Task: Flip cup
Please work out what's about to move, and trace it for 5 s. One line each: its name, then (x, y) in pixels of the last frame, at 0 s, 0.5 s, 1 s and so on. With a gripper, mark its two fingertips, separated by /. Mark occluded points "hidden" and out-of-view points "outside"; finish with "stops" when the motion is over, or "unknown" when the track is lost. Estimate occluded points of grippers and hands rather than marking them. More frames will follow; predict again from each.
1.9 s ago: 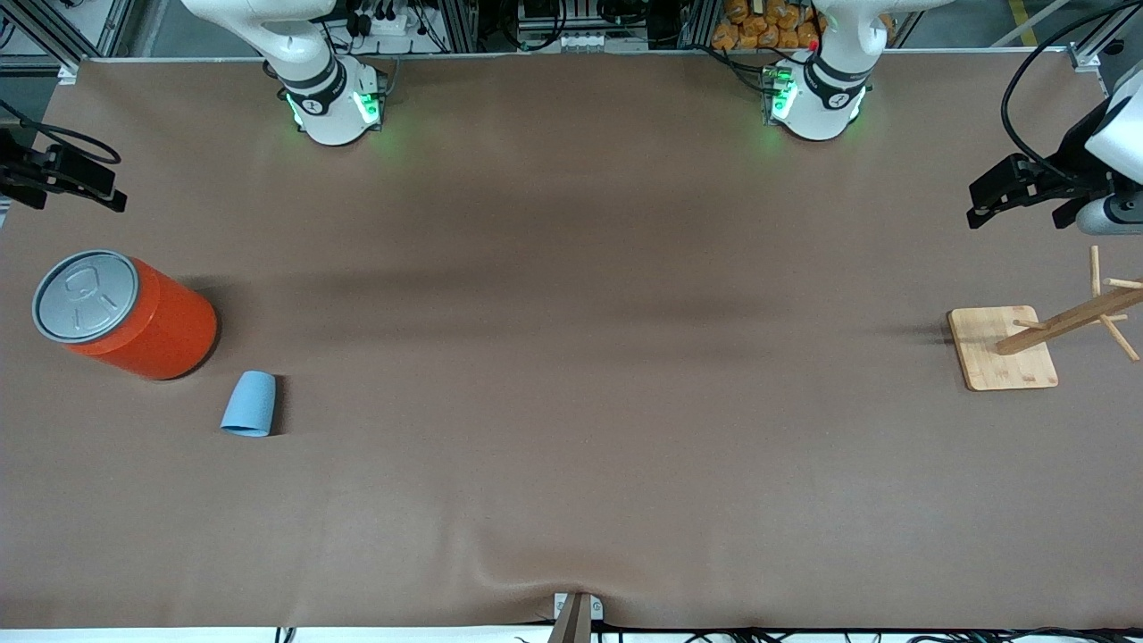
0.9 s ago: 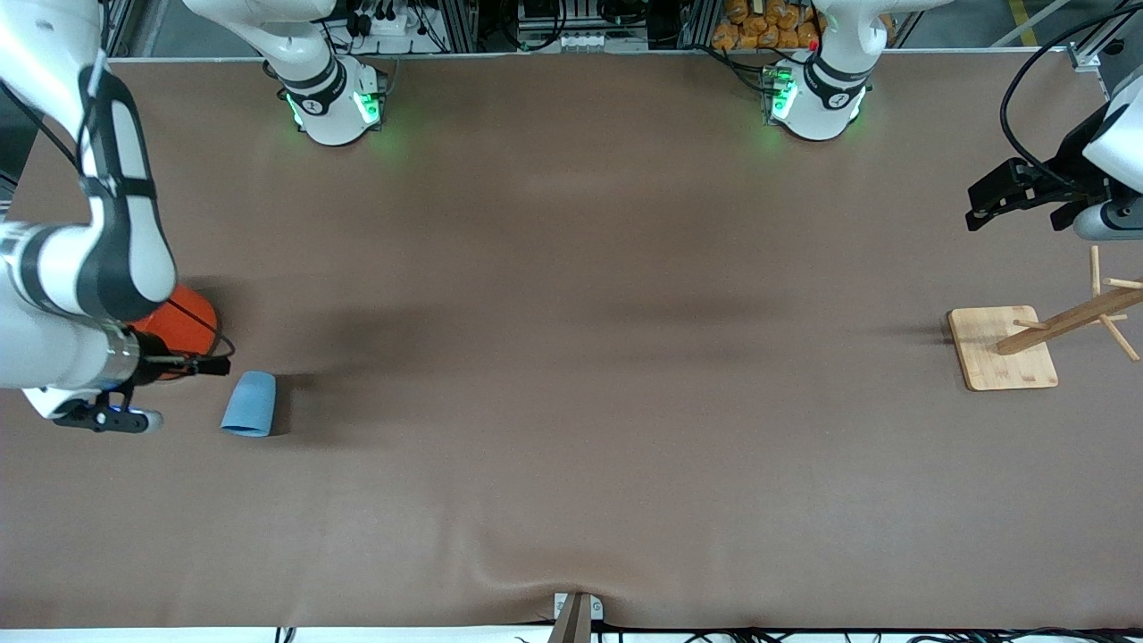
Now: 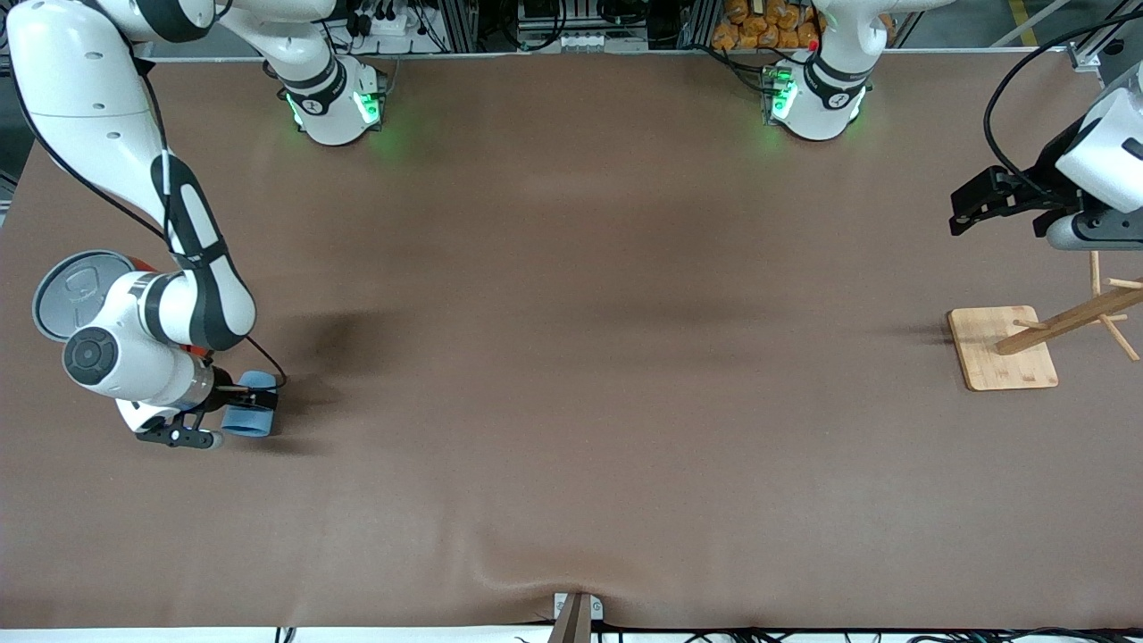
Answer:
light blue cup: (250, 404) (274, 415) (299, 427) (369, 419) (514, 355) (559, 337) (562, 340) stops
robot's left gripper: (955, 230)/(1032, 230) (953, 231)/(1029, 231) (954, 231)/(1031, 231) (955, 234)/(1032, 235) (955, 235)/(1031, 235) (936, 243)/(1011, 245) (834, 268)/(897, 278) (704, 305)/(748, 311) (648, 338)/(678, 340) (619, 341)/(639, 348) (598, 346)/(614, 352)
robot's right gripper: (224, 399)/(269, 404) (229, 407)/(266, 412) (239, 425)/(281, 421) (341, 427)/(374, 394) (524, 369)/(531, 331) (562, 352)/(561, 313) (556, 346)/(558, 300) (418, 344)/(450, 294) (185, 343)/(244, 309) (69, 244)/(135, 237) (62, 214)/(128, 217)

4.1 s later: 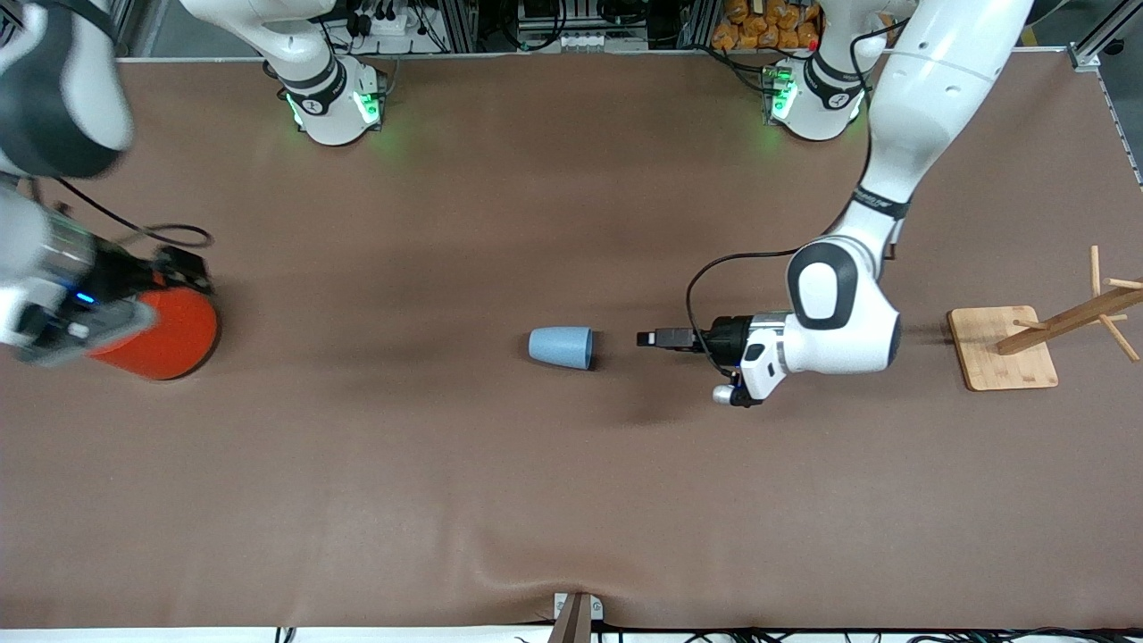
light blue cup: (561, 347) (561, 347) (561, 347) (566, 355) (573, 365) (579, 375) (648, 382) (771, 398) (822, 393) (831, 395) (836, 395)
robot's left gripper: (637, 340)/(663, 343) (617, 345)/(635, 351) (594, 346)/(611, 352) (582, 347)/(595, 352) (564, 345)/(570, 347) (577, 372)/(578, 372) (628, 379)/(630, 379) (764, 399)/(768, 398) (814, 396)/(818, 396) (820, 400)/(825, 399) (821, 402)/(862, 397)
robot's right gripper: (141, 312)/(204, 287) (64, 234)/(130, 231) (57, 210)/(124, 213) (50, 205)/(122, 205) (45, 204)/(117, 205) (72, 220)/(144, 217) (89, 223)/(161, 218) (97, 224)/(169, 218) stops

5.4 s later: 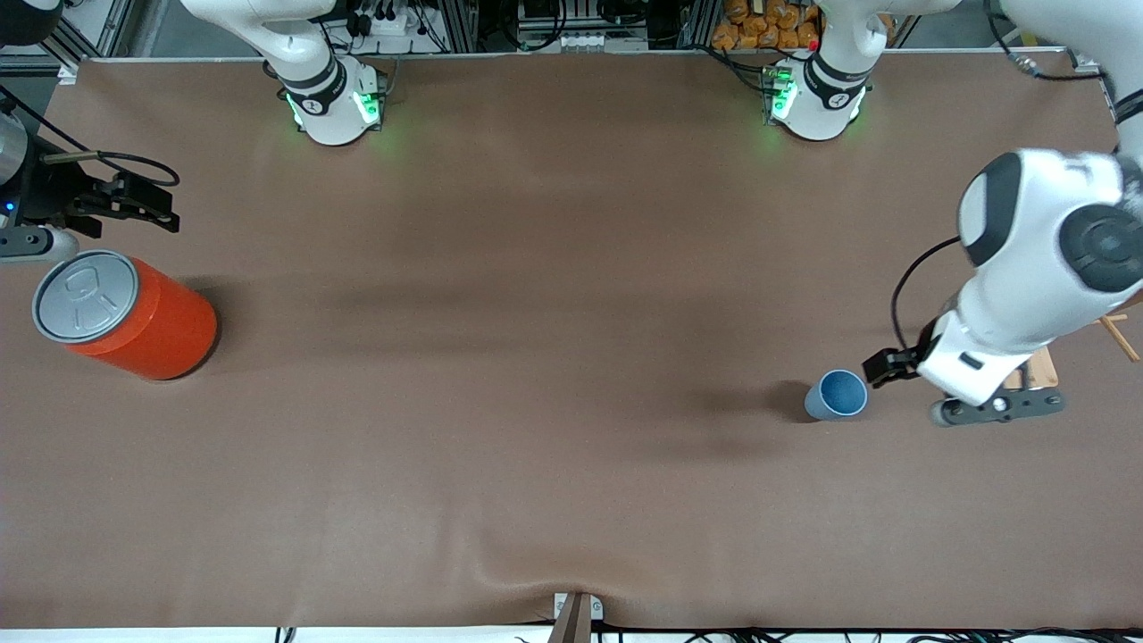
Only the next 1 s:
robot's left gripper: (876, 383)/(940, 374) (960, 314)/(1039, 310) (985, 258)/(1064, 254)
robot's right gripper: (102, 230)/(174, 225) (103, 231)/(175, 225) (75, 230)/(147, 227)

